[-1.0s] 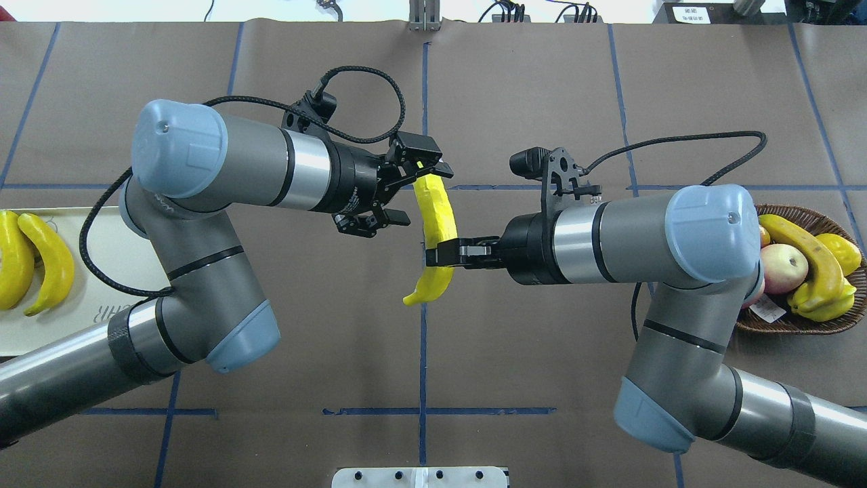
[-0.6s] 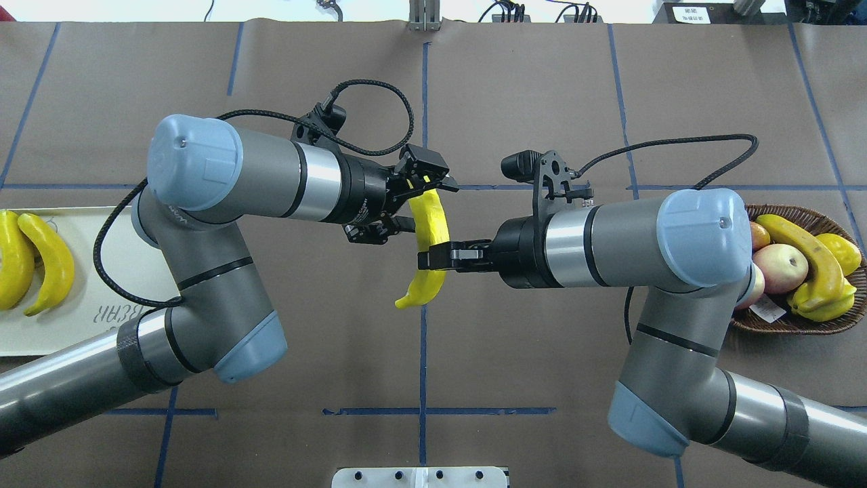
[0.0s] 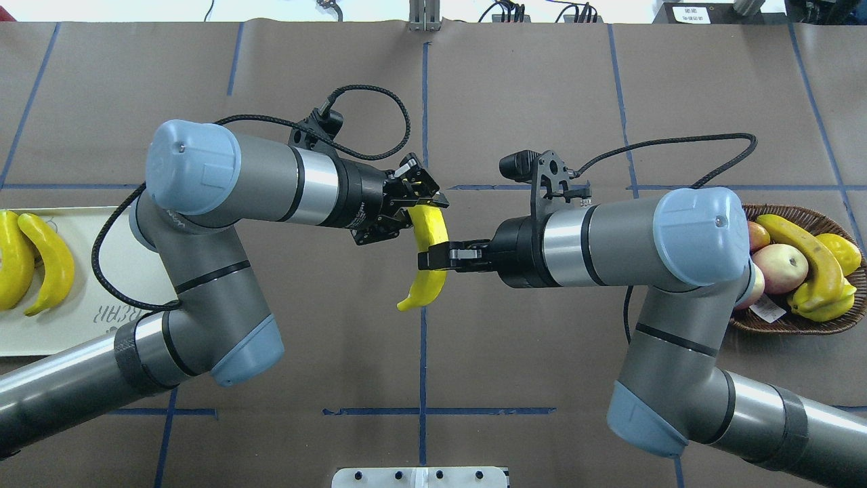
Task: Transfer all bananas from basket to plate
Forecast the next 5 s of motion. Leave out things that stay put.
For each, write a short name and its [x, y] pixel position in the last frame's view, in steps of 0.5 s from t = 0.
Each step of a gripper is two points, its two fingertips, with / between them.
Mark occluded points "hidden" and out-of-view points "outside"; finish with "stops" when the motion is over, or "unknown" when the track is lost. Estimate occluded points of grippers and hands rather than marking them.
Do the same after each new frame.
yellow banana: [431, 255] [425, 257] [370, 251] [278, 251] [186, 252] [94, 252] [87, 256] stops
robot's left gripper: [431, 220]/[446, 205] [424, 221]/[438, 206] [364, 218]/[376, 204] [255, 194]/[266, 180] [146, 208]/[159, 196] [80, 224]/[94, 212] [68, 231]/[82, 220] [26, 220]/[67, 189] [48, 203]/[88, 171] [73, 210]/[114, 181] [73, 212]/[114, 183]
robot's right gripper: [419, 261]/[437, 261] [417, 255]/[464, 256] [476, 220]/[525, 228] [555, 192]/[607, 197] [637, 197]/[687, 194] [686, 193]/[735, 187] [689, 190]/[739, 185] [707, 187]/[757, 183] [773, 192]/[826, 182] [832, 220]/outside [819, 247]/outside

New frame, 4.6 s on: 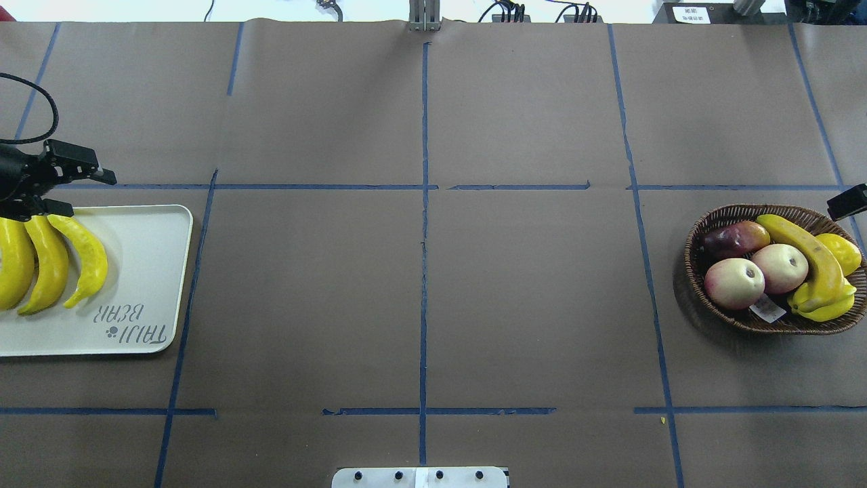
robot's left gripper: [74, 211]/[115, 182] [73, 212]/[114, 183] [72, 213]/[113, 185] [72, 214]/[114, 186] [74, 215]/[115, 187] [75, 216]/[116, 188] [76, 217]/[118, 188] [77, 217]/[118, 188] [80, 217]/[121, 189] [89, 214]/[130, 187] [117, 205]/[158, 180]
robot's right gripper: [830, 228]/outside [817, 254]/outside [811, 266]/[865, 250] [810, 273]/[862, 257] [808, 278]/[853, 262] [822, 271]/[847, 263] [822, 271]/[847, 263] [822, 271]/[847, 263] [822, 271]/[847, 263] [822, 271]/[848, 263] [808, 274]/[866, 255]

